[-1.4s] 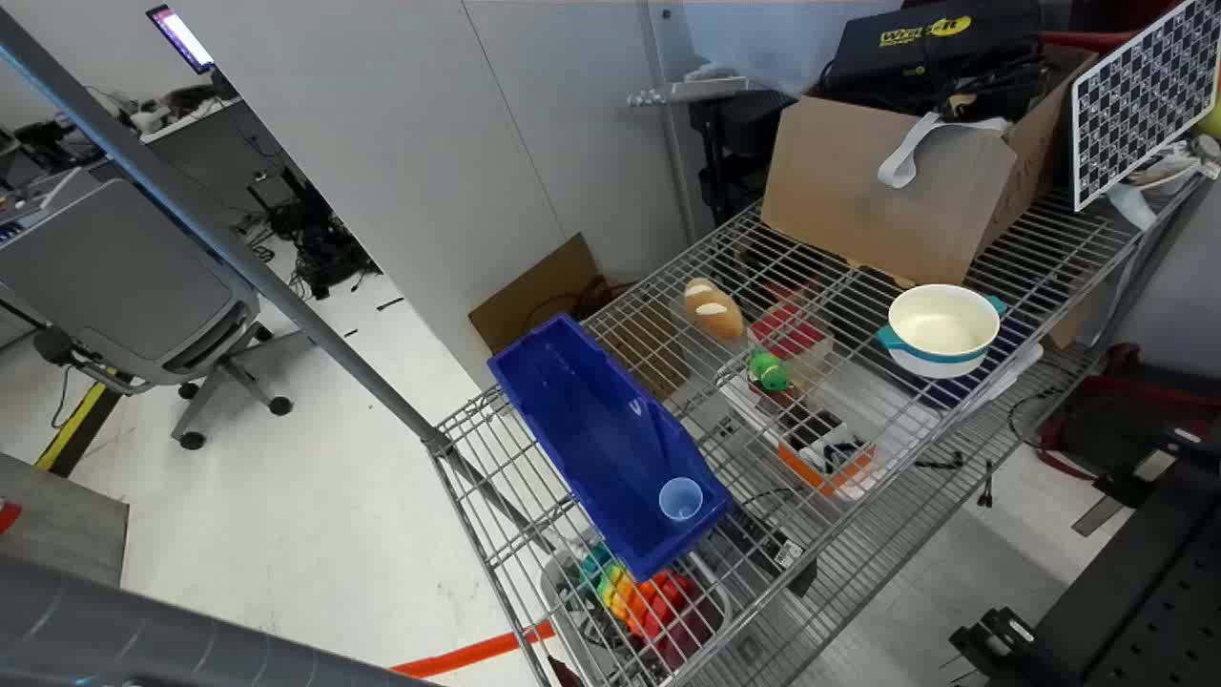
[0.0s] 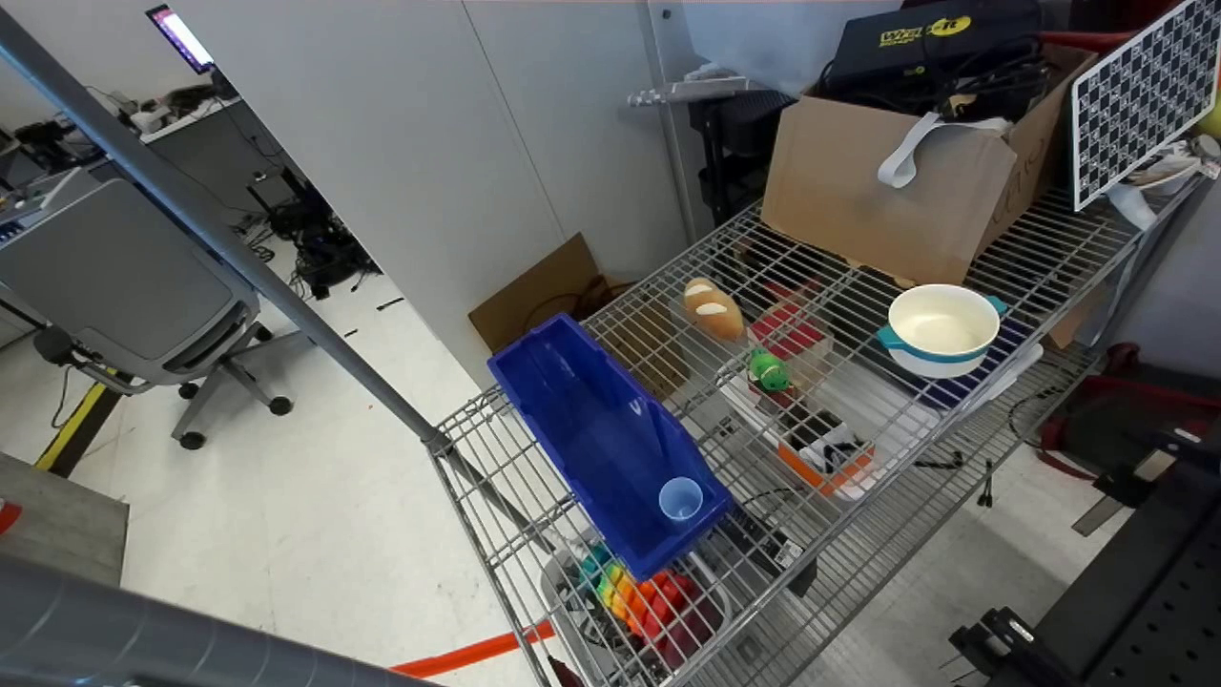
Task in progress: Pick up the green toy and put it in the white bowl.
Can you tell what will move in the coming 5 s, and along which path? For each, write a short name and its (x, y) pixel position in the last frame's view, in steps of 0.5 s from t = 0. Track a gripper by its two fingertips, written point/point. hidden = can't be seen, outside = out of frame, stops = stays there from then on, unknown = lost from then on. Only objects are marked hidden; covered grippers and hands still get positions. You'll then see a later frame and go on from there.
green toy: (769, 372) (769, 372) (769, 372) (769, 372) (769, 372) (769, 372) (765, 370) (809, 305) (897, 273) (944, 317) (950, 342)
gripper: outside (1066, 277)/(948, 328) (879, 274)/(793, 301) (809, 326)/(743, 348) (794, 352)/(737, 374) (786, 362)/(753, 376) (766, 360)/(757, 364) (817, 297)/(808, 300) (908, 269)/(898, 271) (968, 312)/(959, 314) (974, 331)/(951, 334)

